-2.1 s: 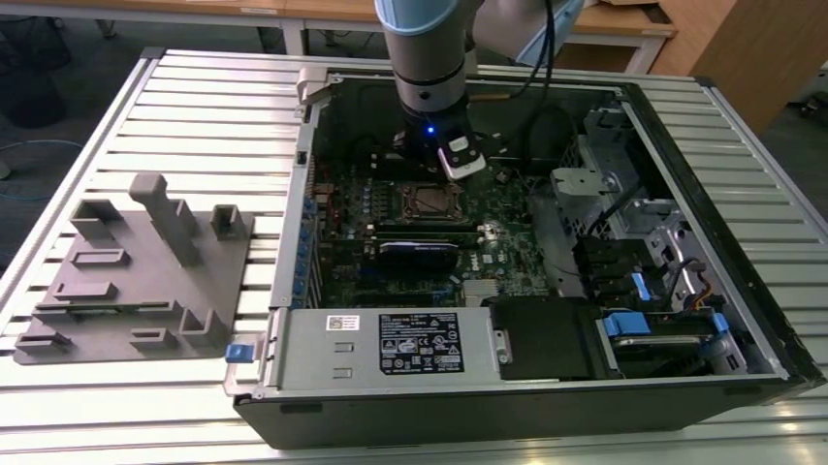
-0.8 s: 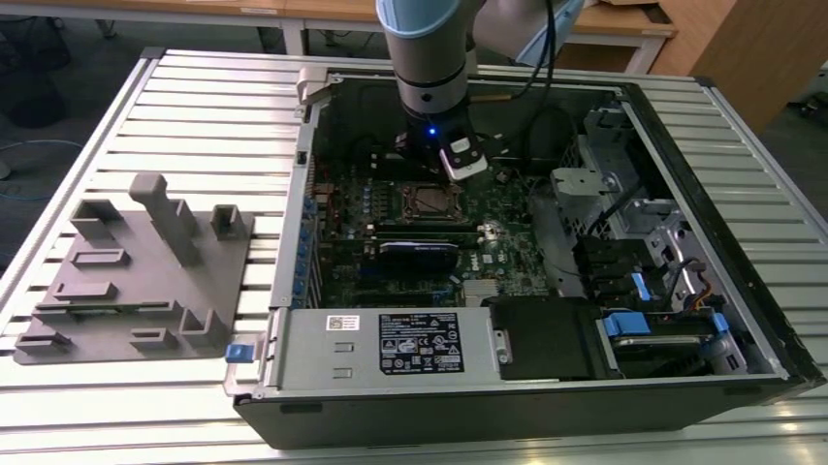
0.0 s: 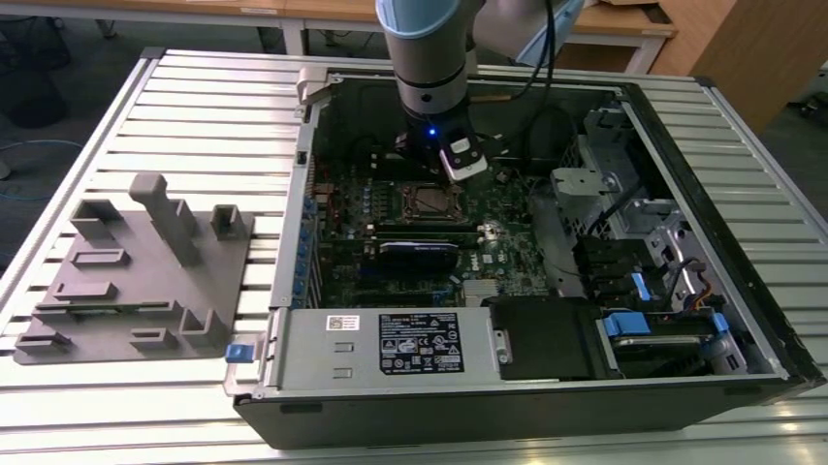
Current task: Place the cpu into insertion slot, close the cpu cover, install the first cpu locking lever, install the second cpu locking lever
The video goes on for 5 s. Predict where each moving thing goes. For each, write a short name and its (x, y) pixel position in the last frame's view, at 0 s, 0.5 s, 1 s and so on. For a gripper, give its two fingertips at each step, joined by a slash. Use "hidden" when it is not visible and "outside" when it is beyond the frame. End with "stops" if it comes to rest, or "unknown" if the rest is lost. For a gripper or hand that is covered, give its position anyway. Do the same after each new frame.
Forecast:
gripper: (445, 186)/(445, 186) (446, 182)/(446, 182) (447, 178)/(446, 178) (447, 178)/(446, 178) (437, 183)/(437, 183) (428, 190)/(427, 190) (424, 193)/(424, 193) (429, 193)/(428, 193) stops

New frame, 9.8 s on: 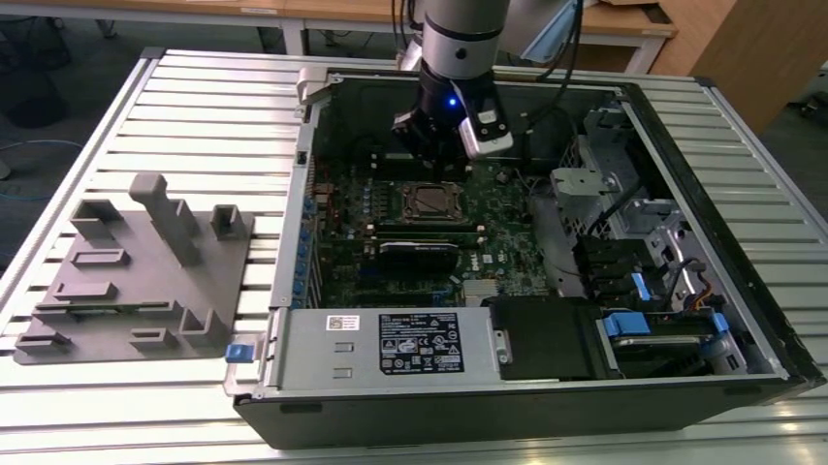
gripper: (437, 187)/(436, 186) (437, 186)/(436, 186) (437, 186)/(436, 186) (437, 189)/(437, 189) (437, 192)/(437, 192) (438, 200)/(438, 200) stops

